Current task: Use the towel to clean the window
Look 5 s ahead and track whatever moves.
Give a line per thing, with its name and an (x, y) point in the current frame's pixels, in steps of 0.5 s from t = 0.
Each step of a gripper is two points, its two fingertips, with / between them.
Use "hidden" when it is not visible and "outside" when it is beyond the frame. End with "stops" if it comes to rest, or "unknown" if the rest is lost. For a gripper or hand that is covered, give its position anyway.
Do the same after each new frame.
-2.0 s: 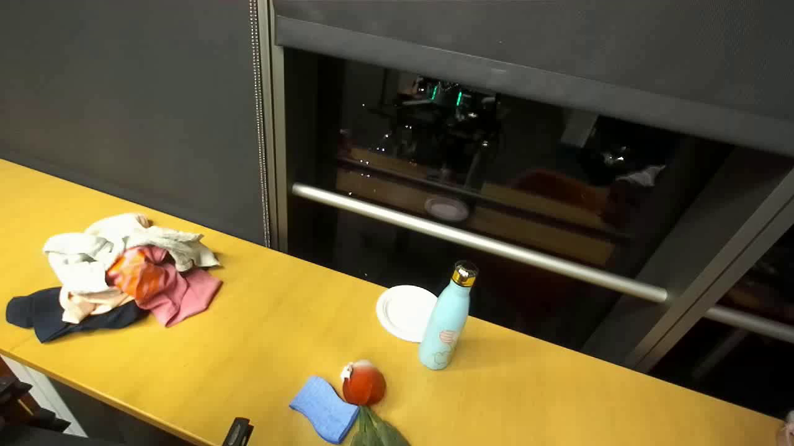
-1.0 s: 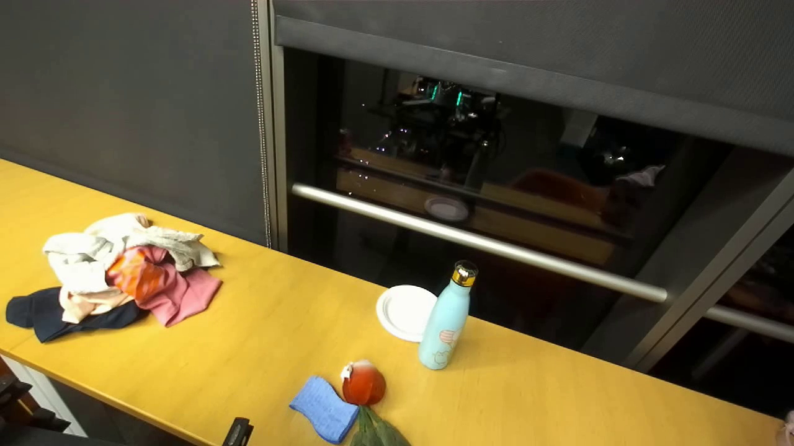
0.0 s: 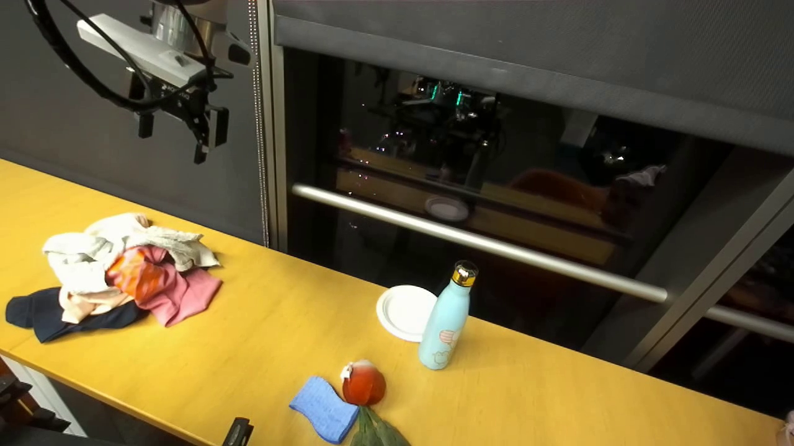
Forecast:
white towel: (122, 251) (122, 251) (122, 251) (122, 251) (122, 251) (122, 251) (120, 252) (119, 252) (110, 249) (98, 229) (125, 220)
gripper: (200, 162)/(150, 140) (198, 156)/(149, 137) (147, 175)/(95, 159) (158, 222)/(109, 212) (168, 252)/(123, 242) (160, 231)/(117, 221) (153, 237)/(112, 227) (142, 242)/(123, 237) (119, 229)/(118, 229) (97, 176)/(96, 176) (85, 122)/(85, 122)

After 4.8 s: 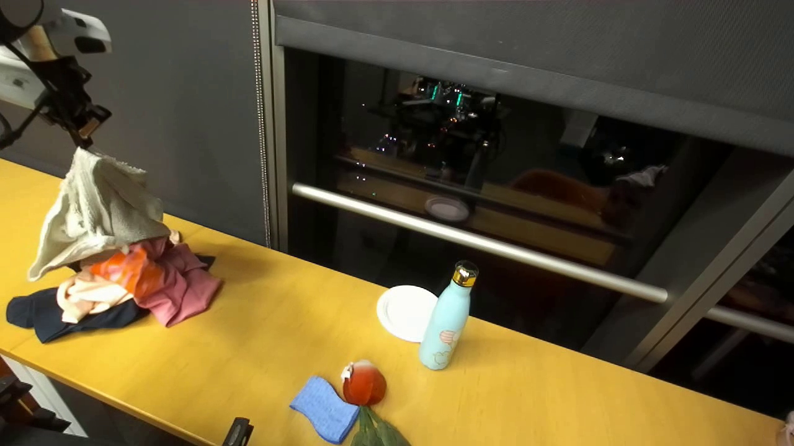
white towel: (97, 211) (167, 235) (228, 267) (211, 325) (184, 341) (181, 343) (180, 344) (183, 346) (191, 341) (199, 333) (206, 329)
gripper: (86, 145)/(86, 145) (108, 112)/(108, 111) (229, 188)/(229, 188) (197, 270)/(197, 270) (212, 305)/(212, 304) (214, 314)/(203, 308) (192, 324)/(161, 311) (207, 347)/(173, 332) (218, 360)/(186, 345) (222, 345)/(193, 331) (216, 340)/(204, 334)

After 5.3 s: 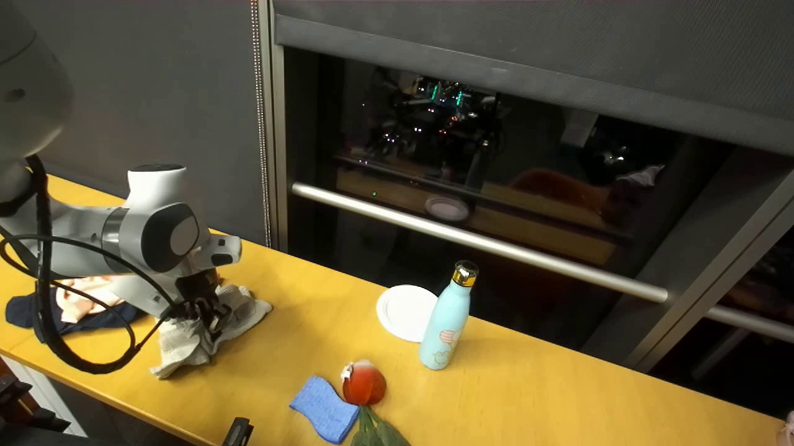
white towel: (208, 328) (255, 312) (316, 287) (360, 235) (384, 180) (396, 162) (405, 157) (430, 157) (428, 172) (409, 170) (425, 151)
gripper: (216, 338)/(212, 336) (263, 313)/(258, 312) (323, 280)/(319, 280) (370, 225)/(366, 226) (392, 164)/(388, 165) (378, 147)/(374, 147) (400, 141)/(396, 143) (438, 129)/(433, 132) (443, 157)/(438, 159) (406, 143)/(401, 145) (420, 107)/(415, 110)

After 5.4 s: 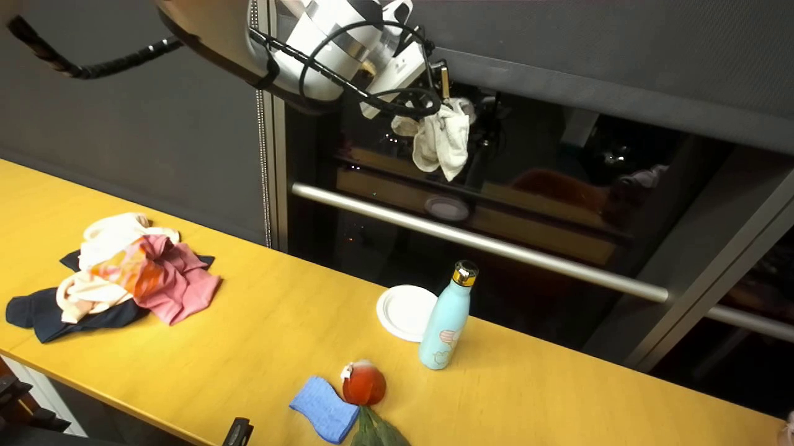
white towel: (438, 136) (421, 160) (409, 179) (422, 176) (436, 173) (434, 173) (368, 182) (295, 199) (250, 261) (241, 332) (231, 355)
gripper: (452, 112)/(447, 115) (469, 167)/(465, 170) (409, 152)/(405, 155) (426, 97)/(422, 101) (489, 120)/(484, 124) (440, 148)/(436, 151) (372, 158)/(368, 162) (308, 169)/(303, 172) (260, 239)/(253, 242) (262, 318)/(255, 320) (247, 336)/(236, 338)

